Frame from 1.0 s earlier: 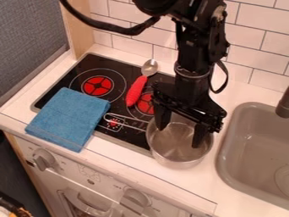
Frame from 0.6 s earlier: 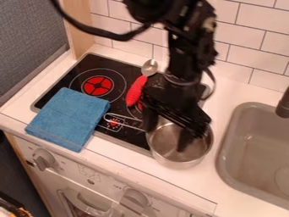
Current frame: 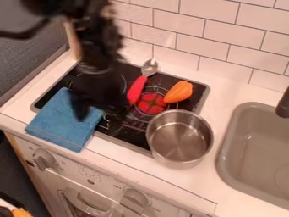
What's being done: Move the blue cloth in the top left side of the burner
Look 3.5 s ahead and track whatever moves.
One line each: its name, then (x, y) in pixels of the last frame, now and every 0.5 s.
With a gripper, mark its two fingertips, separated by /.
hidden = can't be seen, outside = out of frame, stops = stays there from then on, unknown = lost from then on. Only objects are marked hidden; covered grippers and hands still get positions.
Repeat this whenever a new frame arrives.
blue cloth: (68, 119) (68, 119) (68, 119) (68, 119) (75, 100) (91, 74) (105, 67) (111, 69)
black gripper: (80, 121)/(113, 135) (61, 112)/(91, 123) (56, 114)/(85, 124) (52, 116)/(78, 125) (59, 98)/(84, 106) (77, 71)/(100, 78) (92, 57)/(115, 64) (98, 41)/(121, 50)

